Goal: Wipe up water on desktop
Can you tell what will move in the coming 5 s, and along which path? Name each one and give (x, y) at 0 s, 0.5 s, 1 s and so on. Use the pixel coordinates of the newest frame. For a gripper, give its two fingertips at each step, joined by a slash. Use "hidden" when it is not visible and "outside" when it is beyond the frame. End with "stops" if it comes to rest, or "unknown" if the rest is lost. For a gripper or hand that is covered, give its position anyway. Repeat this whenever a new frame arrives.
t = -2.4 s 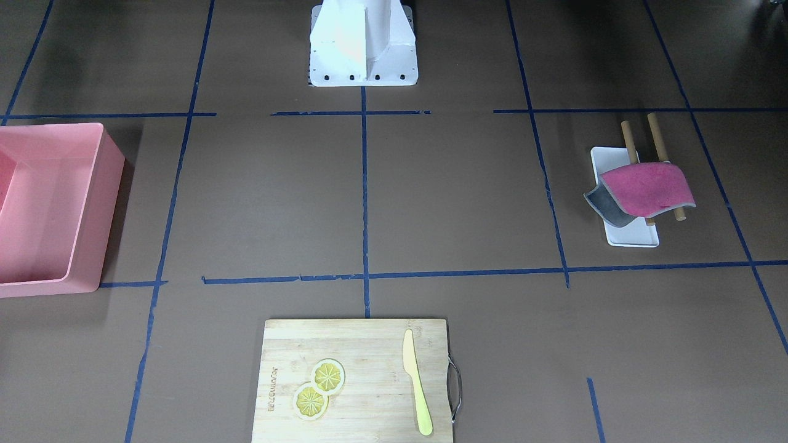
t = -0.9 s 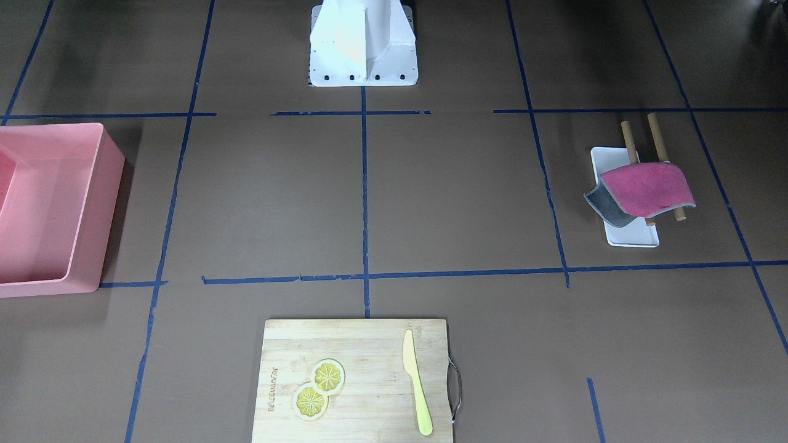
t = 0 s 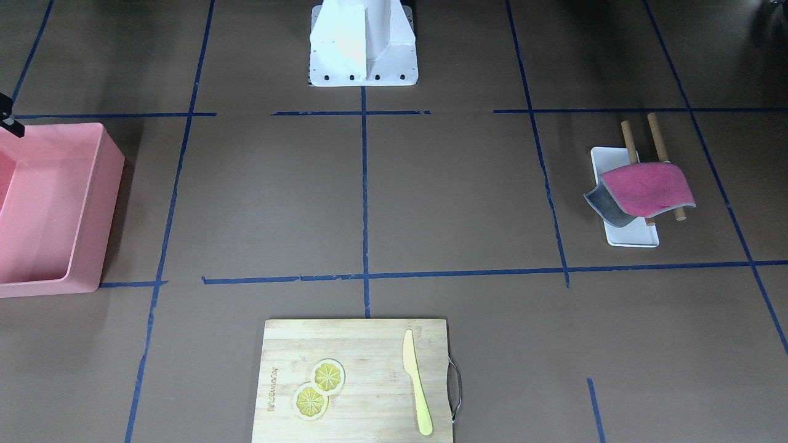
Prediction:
pink and grey cloth: (640, 192) (640, 192) (640, 192) (640, 192) (640, 192) (638, 191) (614, 188) (549, 180) (484, 172) (426, 163) (395, 156)
robot's left gripper: outside outside/(755, 125) (736, 153)/(695, 145) (703, 175)/(664, 170) (685, 187)/(656, 184) (673, 189)/(660, 187) (669, 185)/(667, 185) (640, 181)/(638, 181) (516, 167)/(514, 167) (433, 147)/(431, 148) (388, 139)/(386, 140)
robot's right gripper: (22, 136)/outside (24, 136)/outside (24, 136)/outside (25, 138)/outside (25, 138)/outside (26, 138)/outside (27, 138)/outside (78, 139)/(29, 160) (187, 135)/(142, 158) (295, 122)/(251, 148) (347, 111)/(303, 140)

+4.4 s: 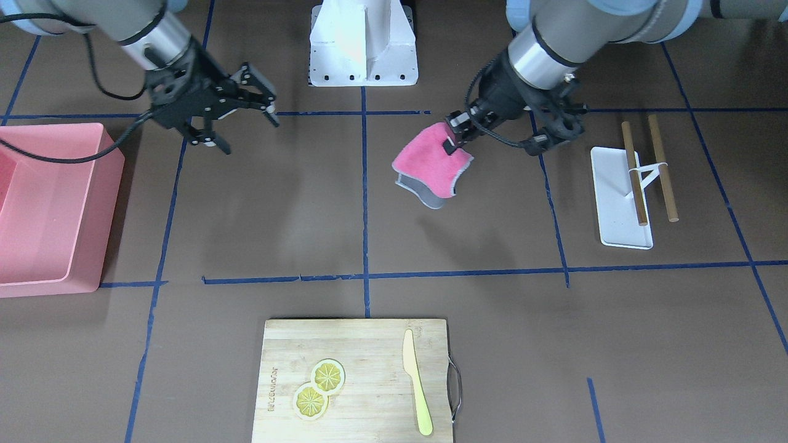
pink and grey cloth: (432, 165) (401, 157) (370, 150) (358, 146) (352, 143) (340, 142) (321, 143) (303, 145) (287, 155) (272, 170) (258, 185)
robot's left gripper: (447, 150)/(445, 151) (393, 141)/(391, 142) (376, 133)/(374, 134) (365, 129)/(363, 130) (359, 125)/(357, 126) (355, 125)/(353, 125) (357, 124)/(348, 127) (413, 136)/(376, 148) (503, 148)/(469, 161) (551, 152)/(521, 166) (577, 156)/(548, 170)
robot's right gripper: (277, 125)/(232, 151) (340, 113)/(295, 142) (362, 106)/(319, 137) (367, 104)/(329, 133) (365, 112)/(334, 135) (357, 123)/(338, 135) (347, 129)/(345, 130) (311, 133)/(309, 134) (295, 144)/(293, 144) (328, 164)/(325, 164) (269, 183)/(267, 183)

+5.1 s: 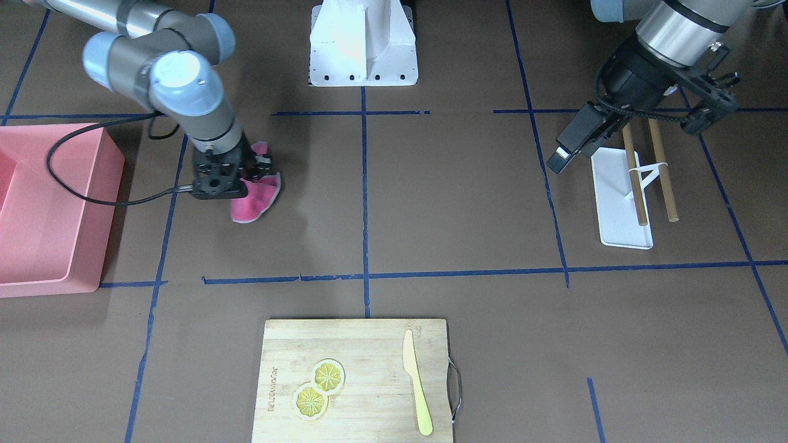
pink and grey cloth: (255, 188) (286, 186) (317, 183) (320, 183) (313, 183) (306, 184) (318, 184) (289, 181) (198, 176) (130, 179) (86, 191)
robot's left gripper: (581, 156)/(552, 171) (627, 159)/(595, 170) (710, 154)/(672, 160) (785, 143)/(739, 144) outside/(781, 129) outside outside stops
robot's right gripper: (250, 186)/(248, 186) (220, 188)/(217, 188) (307, 174)/(305, 175) (329, 185)/(327, 185) (239, 201)/(237, 201) (265, 185)/(262, 185) (350, 178)/(348, 178) (288, 185)/(285, 185) (201, 184)/(198, 184) (75, 163)/(72, 163) outside

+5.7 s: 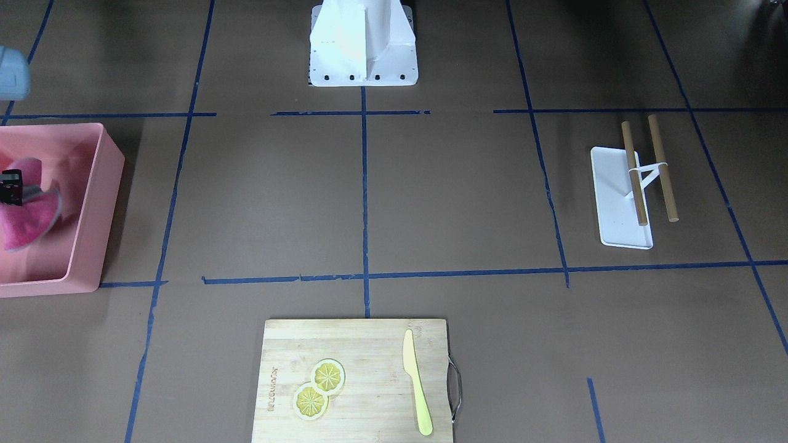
pink and grey cloth: (27, 207) (36, 214) (44, 222) stops
robot's left gripper: outside outside outside outside outside outside outside outside outside/(787, 125) stops
robot's right gripper: (19, 205)/(11, 207) (4, 193)/outside outside outside outside outside outside stops

